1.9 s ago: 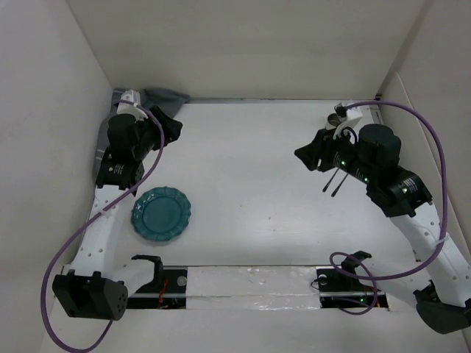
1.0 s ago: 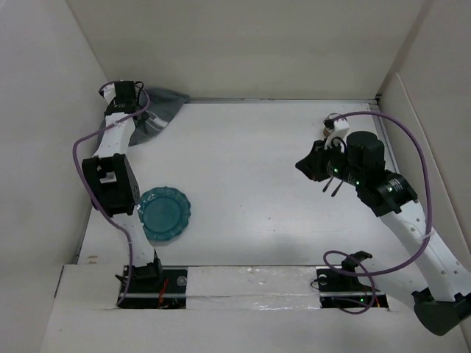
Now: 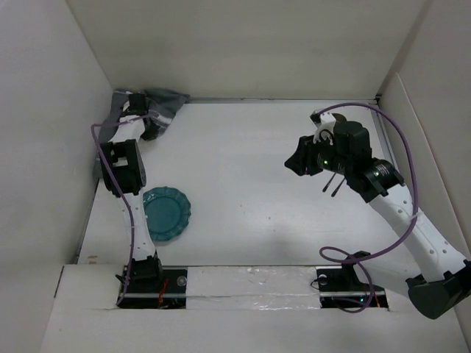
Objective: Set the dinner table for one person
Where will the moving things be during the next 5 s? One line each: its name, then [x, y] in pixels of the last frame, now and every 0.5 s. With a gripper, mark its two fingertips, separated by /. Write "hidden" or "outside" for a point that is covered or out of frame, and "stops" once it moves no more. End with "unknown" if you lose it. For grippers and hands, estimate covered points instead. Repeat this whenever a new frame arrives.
gray striped cloth placemat: [135, 124] [180, 134] [208, 140] [208, 140] [208, 140] [242, 132] [253, 132] stops
robot's left gripper: [156, 138]/[157, 137] [262, 153]/[264, 153] [235, 133]/[245, 130] [164, 164]/[179, 158] [164, 168]/[175, 165] [186, 142]/[187, 142] [194, 139]/[203, 136] [213, 145]/[222, 145] [204, 164]/[214, 166] [208, 169]/[211, 170] [200, 147]/[201, 147]
robot's right gripper: [284, 163]/[291, 160] [283, 161]/[292, 158] [290, 163]/[290, 163] [263, 164]/[275, 168] [269, 160]/[270, 161] [295, 156]/[295, 156] [311, 164]/[311, 164] [309, 164]/[312, 166] [308, 164]/[311, 165] [308, 164]/[310, 165] [310, 160]/[310, 160]

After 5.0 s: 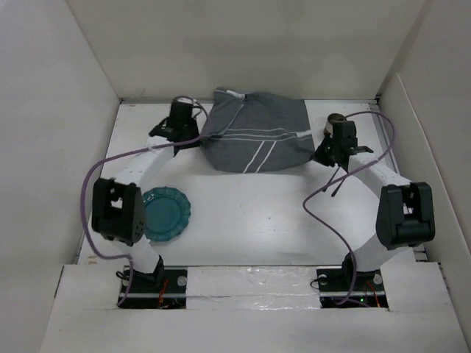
gray striped cloth placemat: [257, 132] [248, 116] [248, 137] [244, 117] [243, 128] [244, 143] [245, 151] [246, 165] stops
teal plate: [161, 213] [161, 213] [161, 213] [161, 213] [161, 213] [161, 213] [161, 213] [161, 213] [161, 213] [158, 213] [150, 213]
robot's left gripper: [196, 142]/[198, 142] [142, 76]/[143, 75] [157, 67]/[158, 65] [153, 63]/[154, 62] [174, 157]/[175, 156] [173, 172]/[174, 171] [170, 185]/[171, 184] [163, 185]/[170, 176] [163, 127]/[164, 126] [173, 130]/[174, 128] [180, 134]/[182, 133]
robot's right gripper: [311, 157]/[311, 157] [351, 89]/[351, 89] [334, 75]/[334, 75] [338, 56]/[338, 56] [315, 158]/[315, 158] [316, 175]/[316, 175] [321, 182]/[321, 182] [315, 183]/[326, 188] [227, 207]/[237, 206] [174, 231]/[187, 231] [172, 225]/[175, 226]

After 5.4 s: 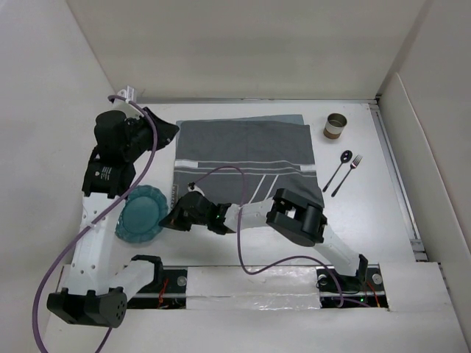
teal plate: [142, 214] [159, 187] [200, 147] [234, 149] [248, 160] stops
metal cup with brown base: [335, 126] [335, 126] [335, 126] [335, 126] [335, 126] [335, 126] [335, 127] [333, 123] [314, 118] [301, 119] [300, 123]
robot's left gripper: [175, 127]/[177, 126] [161, 116]/[163, 114] [160, 128]/[164, 126] [165, 149]/[172, 146] [159, 139]/[169, 136] [174, 96]/[178, 95] [210, 124]/[219, 125] [204, 142]/[212, 142] [206, 141]/[214, 141] [206, 143]/[214, 143] [206, 145]/[214, 145]
robot's right gripper: [161, 225]/[161, 225] [173, 193]/[173, 193] [216, 154]/[216, 154] [262, 156]/[262, 156] [264, 169]/[269, 174] [314, 129]/[314, 129] [342, 120]/[351, 126] [347, 128]/[347, 128] [318, 113]/[318, 113] [309, 126]/[309, 126] [314, 123]/[322, 126]

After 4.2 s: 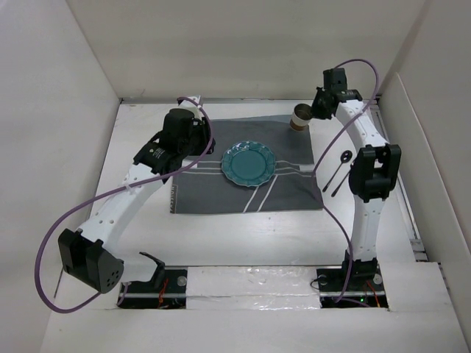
metal cup with brown base: [301, 117] [300, 121] [299, 125] stops
dark metal spoon: [338, 170] [338, 170] [338, 170] [338, 170] [336, 169] [341, 155] [304, 157] [287, 164] stops
robot's left gripper: [206, 142]/[214, 142] [206, 144]/[214, 143] [207, 145]/[212, 145] [210, 146]/[213, 146] [210, 148]/[213, 148] [209, 148]/[213, 148] [210, 148]/[214, 148] [209, 148]/[212, 148] [208, 148]/[212, 149] [208, 154]/[211, 155] [207, 156]/[211, 156]
robot's right gripper: [313, 116]/[313, 116] [306, 123]/[313, 126] [343, 131]/[343, 131] [336, 164]/[341, 167] [337, 169]/[338, 169] [344, 152]/[344, 152] [292, 146]/[292, 146] [286, 166]/[286, 166] [289, 158]/[292, 158] [349, 181]/[357, 186] [348, 174]/[353, 177]

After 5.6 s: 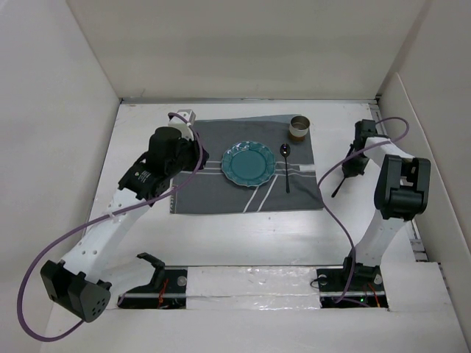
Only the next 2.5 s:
dark metal fork: [346, 175] [307, 146] [244, 143] [211, 161] [208, 169] [208, 171]
robot's left gripper: [205, 154]/[208, 154] [203, 148]/[208, 148] [192, 131]/[202, 131] [188, 146]/[198, 146] [188, 151]/[198, 151] [184, 145]/[199, 145]
robot's right gripper: [347, 176]/[347, 176] [331, 144]/[331, 144] [233, 136]/[233, 136] [211, 161]/[211, 161] [209, 170]/[209, 170] [194, 158]/[209, 161]

